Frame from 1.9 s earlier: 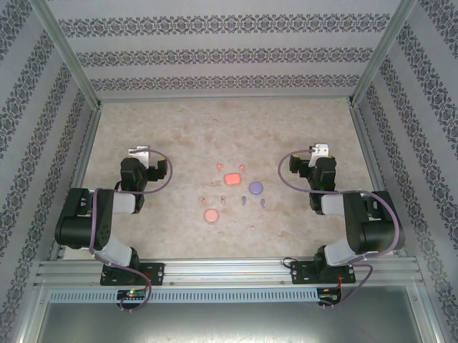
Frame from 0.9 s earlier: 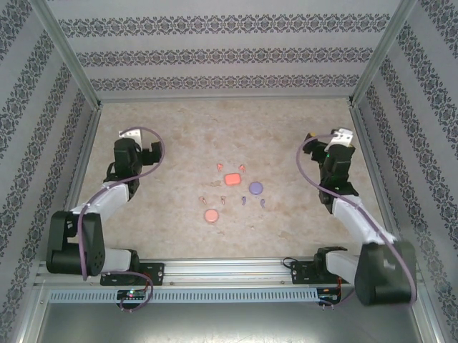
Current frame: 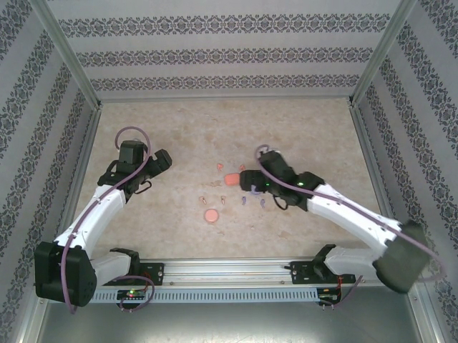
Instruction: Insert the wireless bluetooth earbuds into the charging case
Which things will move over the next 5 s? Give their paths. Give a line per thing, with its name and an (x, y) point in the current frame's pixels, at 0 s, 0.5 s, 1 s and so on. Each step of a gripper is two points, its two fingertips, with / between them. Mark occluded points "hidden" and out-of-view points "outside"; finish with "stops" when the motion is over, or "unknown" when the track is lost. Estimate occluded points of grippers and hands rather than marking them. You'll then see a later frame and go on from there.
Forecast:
round pink charging case: (211, 215) (211, 215) (211, 215) hidden hidden hidden (211, 215) hidden (208, 156) (201, 155) (199, 156)
robot's left gripper: (144, 171)/(166, 159) (137, 178)/(156, 161) (130, 179)/(148, 161) (132, 179)/(149, 161) (133, 181)/(150, 162) (135, 181)/(151, 163) (140, 180)/(156, 162) (157, 179)/(172, 166) (184, 168)/(197, 164) (192, 161)/(200, 159) (195, 157)/(202, 156)
robot's right gripper: (246, 178)/(272, 178) (210, 202)/(232, 197) (203, 214)/(221, 210) (203, 215)/(220, 211) (204, 216)/(220, 212) (206, 215)/(218, 213) (202, 210)/(214, 208) (217, 157)/(227, 162) (206, 149)/(213, 158) (199, 147)/(205, 156) (197, 148)/(203, 157)

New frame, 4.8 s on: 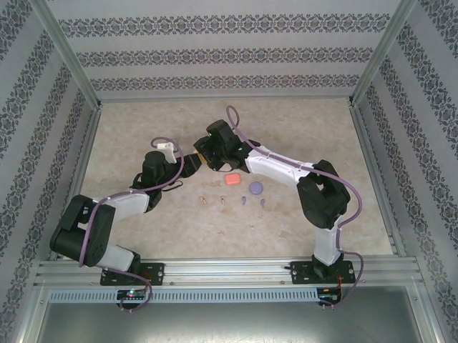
round pink charging case: (200, 156) (198, 155) (198, 155) (198, 156) (206, 148) (216, 151) (218, 153) (219, 152) stops
robot's left gripper: (194, 159)/(201, 157) (197, 155)/(201, 154) (198, 154)/(201, 154) (197, 159)/(200, 158) (205, 151)/(207, 151) (216, 155)/(218, 155) (217, 157)/(219, 157) (218, 155)/(219, 156) (218, 153)/(219, 153) stops
robot's right gripper: (198, 148)/(204, 157) (196, 147)/(202, 156) (196, 146)/(203, 157) (216, 136)/(225, 151) (231, 141)/(247, 148) (222, 154)/(235, 151) (220, 156)/(230, 154) (231, 158)/(240, 158) (230, 148)/(236, 150) (226, 151)/(230, 152) (224, 153)/(227, 154)

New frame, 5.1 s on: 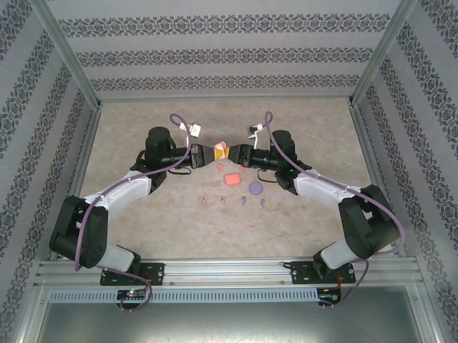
round pink charging case: (221, 150) (223, 147) (225, 144) (228, 141) (230, 152) (230, 156) (230, 156) (229, 156) (227, 155) (216, 150) (193, 150)
robot's left gripper: (220, 153)/(222, 153) (220, 151)/(222, 152) (215, 152)/(224, 154) (209, 144)/(221, 150) (214, 161)/(223, 164) (222, 160)/(228, 163) (226, 162)/(231, 164) (227, 162)/(230, 163) (228, 161)/(229, 162) (216, 156)/(219, 158) (193, 155)/(196, 157)
robot's right gripper: (224, 152)/(227, 153) (224, 152)/(224, 152) (226, 150)/(226, 150) (233, 142)/(233, 142) (236, 155)/(237, 155) (235, 156)/(235, 156) (233, 156)/(233, 156) (233, 156)/(234, 156) (233, 153)/(245, 147) (259, 138)/(283, 133) (242, 152)/(265, 147)

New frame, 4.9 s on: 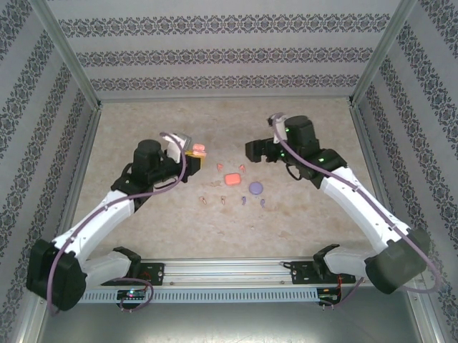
round pink charging case: (199, 152) (171, 144) (165, 142) (155, 139) (150, 136) (150, 137) (151, 137) (152, 137) (174, 142) (195, 146) (211, 144)
robot's left gripper: (200, 156)/(203, 158) (173, 148)/(177, 148) (167, 146)/(171, 146) (158, 142)/(161, 141) (154, 139)/(158, 139) (154, 139)/(157, 139) (155, 139)/(158, 139) (156, 140)/(160, 140) (162, 140)/(166, 140) (195, 148)/(198, 151) (214, 150)/(217, 153)
robot's right gripper: (249, 146)/(273, 141) (215, 175)/(230, 171) (199, 196)/(210, 192) (199, 198)/(209, 194) (198, 199)/(208, 196) (199, 200)/(208, 197) (202, 198)/(208, 197) (204, 197)/(208, 196) (208, 173)/(212, 172) (223, 143)/(227, 142) (228, 129)/(233, 128)

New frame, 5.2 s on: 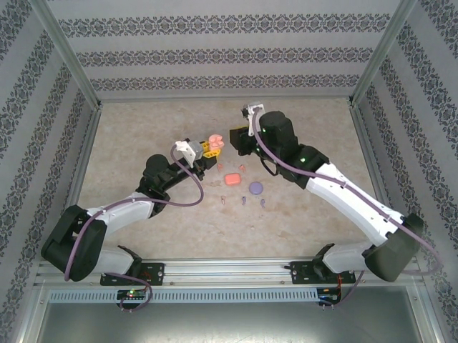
robot's right gripper: (231, 132)/(236, 130) (226, 133)/(231, 131) (219, 136)/(223, 134) (218, 137)/(222, 135) (217, 136)/(221, 135) (218, 138)/(222, 136) (215, 137)/(219, 135) (210, 141)/(221, 137) (208, 140)/(223, 135) (211, 135)/(227, 132) (223, 126)/(235, 124)

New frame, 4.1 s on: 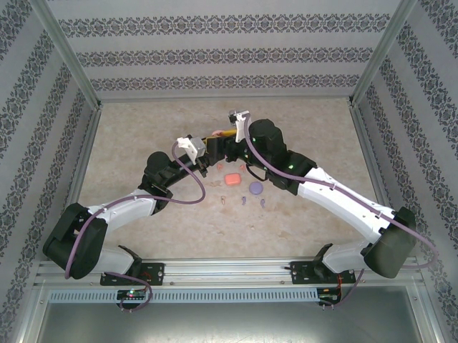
round pink charging case: (218, 138) (218, 138) (219, 138) (220, 139) (220, 139) (221, 139) (214, 140) (203, 146) (193, 145) (182, 137) (180, 136)
pink earbud: hidden hidden hidden hidden hidden (219, 140) (212, 141) (201, 147) (191, 146) (179, 139) (177, 138)
robot's left gripper: (221, 142)/(224, 146) (222, 142)/(225, 146) (223, 143)/(225, 147) (224, 143)/(226, 147) (224, 143)/(226, 147) (224, 143)/(226, 147) (217, 141)/(220, 144) (204, 150)/(207, 154) (196, 148)/(199, 151) (184, 140)/(188, 143) (183, 139)/(186, 141)
robot's right gripper: (208, 139)/(224, 134) (217, 129)/(232, 127) (225, 126)/(236, 125) (216, 132)/(219, 131) (213, 135)/(216, 134) (222, 140)/(225, 139) (243, 144)/(256, 142) (238, 178)/(253, 176) (222, 194)/(236, 193) (219, 197)/(231, 196) (220, 198)/(230, 197)

